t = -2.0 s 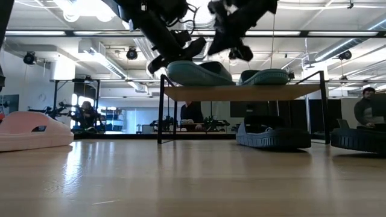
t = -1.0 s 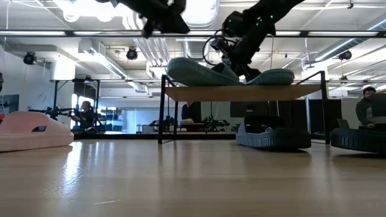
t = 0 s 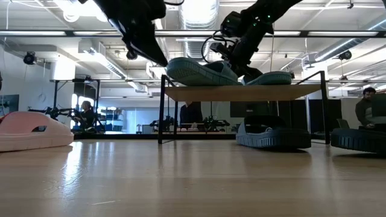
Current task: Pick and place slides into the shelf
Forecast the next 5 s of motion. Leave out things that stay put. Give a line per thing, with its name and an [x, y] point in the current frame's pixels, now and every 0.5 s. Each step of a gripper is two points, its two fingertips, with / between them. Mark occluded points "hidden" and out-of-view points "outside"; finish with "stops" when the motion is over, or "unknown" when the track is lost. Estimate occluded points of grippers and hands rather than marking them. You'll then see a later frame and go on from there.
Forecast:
green slide sandal: [203, 72] [218, 74] [222, 74] [226, 75] [226, 77] [226, 78] [224, 79] [223, 79] [223, 79] [216, 80] [214, 78]
green slide sandal: [267, 79] [270, 80] [270, 80] [270, 80] [270, 80] [270, 80] [266, 80] [258, 80] [256, 80] [249, 81] [249, 80]
wooden shelf with black frame: [244, 106] [247, 107] [247, 107] [247, 107] [247, 107] [247, 107] [245, 107] [244, 107] [244, 107] [236, 107] [238, 107]
robot's left gripper: [165, 64]/[165, 64] [197, 68]/[198, 68] [222, 64]/[223, 64] [221, 68]/[222, 68] [223, 68]/[223, 68] [211, 77]/[211, 77] [217, 77]/[218, 77] [191, 55]/[192, 55] [158, 66]/[159, 66] [160, 100]/[161, 100] [144, 89]/[145, 89]
robot's right gripper: [223, 88]/[223, 88] [224, 79]/[224, 79] [229, 61]/[229, 61] [226, 74]/[227, 75] [246, 65]/[251, 67] [277, 75]/[278, 74] [272, 85]/[274, 85] [285, 67]/[287, 67] [286, 83]/[288, 83] [270, 95]/[272, 95] [266, 92]/[267, 92]

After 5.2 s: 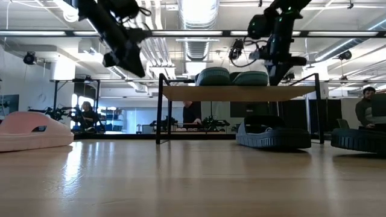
black slide sandal: [369, 137] [369, 137] [369, 137] [369, 137] [369, 137] [370, 137] [364, 127] [337, 95] [310, 62] [283, 60] [256, 92]
robot's left gripper: [142, 74]/[143, 74] [148, 50]/[148, 49] [153, 62]/[153, 61] [148, 64]/[148, 64] [144, 59]/[143, 58] [145, 60]/[144, 59] [145, 60]/[144, 59] [146, 60]/[145, 60] [146, 60]/[146, 59] [141, 65]/[142, 64] [137, 67]/[138, 66]
robot's right gripper: [272, 86]/[274, 86] [304, 46]/[305, 47] outside outside outside outside outside outside [312, 62]/[313, 62] [239, 52]/[239, 52] [219, 96]/[219, 96]

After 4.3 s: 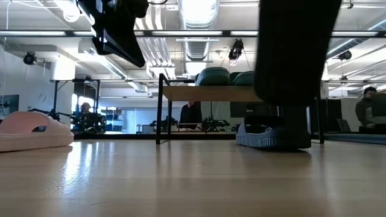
black slide sandal: [296, 45] [269, 77] [242, 110] [228, 126] [221, 132] [220, 133] [220, 133] [220, 133] [222, 133] stops
robot's left gripper: [142, 65]/[142, 63] [138, 67]/[139, 66] [138, 67]/[140, 65] [138, 67]/[140, 66] [138, 67]/[140, 65] [134, 83]/[136, 81] [138, 93]/[139, 91] [137, 94]/[139, 92] [137, 94]/[139, 92] [140, 94]/[141, 92] [174, 134]/[175, 134]
robot's right gripper: [280, 54]/[280, 54] [221, 74]/[221, 74] [220, 113]/[220, 113] [220, 112]/[220, 107] [229, 115]/[228, 109] [270, 108]/[271, 107] [292, 129]/[293, 128] [294, 138]/[295, 137] [301, 134]/[302, 133] [273, 81]/[274, 82] [274, 34]/[275, 35]

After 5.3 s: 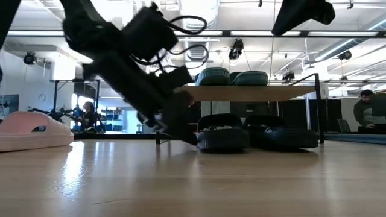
green slide sandal: [213, 77] [213, 77] [214, 76] [215, 76] [215, 73] [214, 69] [213, 65] [209, 74] stops
green slide sandal: [249, 79] [249, 79] [249, 79] [249, 79] [249, 77] [249, 73] [249, 69] [245, 76] stops
black slide sandal: [223, 133] [252, 134] [259, 134] [266, 133] [270, 133] [273, 133] stops
black slide sandal: [280, 133] [296, 133] [303, 133] [310, 133] [314, 132] [316, 132] stops
wooden shelf with black frame: [239, 107] [239, 107] [239, 107] [239, 107] [238, 105] [235, 103] [232, 100] [233, 105] stops
robot's left gripper: [193, 142]/[195, 142] [222, 138]/[224, 138] [221, 139]/[222, 140] [222, 129]/[224, 130] [238, 132]/[240, 132] [219, 125]/[220, 125] [221, 118]/[223, 119] [220, 119]/[221, 119] [222, 118]/[223, 118] [132, 71]/[132, 70] [119, 77]/[120, 76]
robot's right gripper: [274, 36]/[275, 36] [277, 44]/[277, 45] [277, 47]/[278, 48] [277, 47]/[278, 48] [277, 47]/[278, 47] [279, 48]/[279, 48] [282, 54]/[283, 55] [284, 54]/[285, 55] [285, 55]/[285, 56] [292, 64]/[293, 65] [309, 82]/[309, 82]

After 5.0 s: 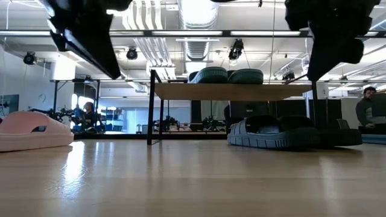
robot's left gripper: [119, 77]/[120, 76] [129, 68]/[131, 67] [127, 68]/[129, 67] [126, 69]/[127, 68] [126, 69]/[127, 68] [125, 70]/[127, 69] [80, 70]/[79, 68] outside outside outside outside
robot's right gripper: [309, 82]/[309, 82] [271, 104]/[272, 105] [238, 132]/[239, 132] [233, 140]/[234, 139] [245, 141]/[246, 140] [220, 134]/[221, 133] [189, 97]/[190, 98] [175, 51]/[176, 53] outside [104, 9]/[106, 12] outside

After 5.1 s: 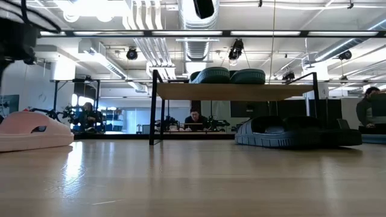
pink slide sandal: [29, 133] [28, 131] [32, 127] [36, 125] [28, 129] [27, 133] [27, 133] [28, 130] [35, 117] [73, 113] [133, 114]
robot's left gripper: outside outside [33, 136]/[31, 137] [91, 84]/[91, 83] [42, 103]/[41, 103] [38, 92]/[32, 95] [39, 102]/[25, 111] [39, 113]/[29, 121] [46, 117]/[46, 117] [95, 63]/[95, 63] [165, 85]/[165, 85]
robot's right gripper: outside outside outside outside outside [169, 1]/[170, 3] [173, 10]/[174, 12] [172, 12]/[174, 14] [172, 13]/[174, 15] [177, 1]/[178, 3] outside

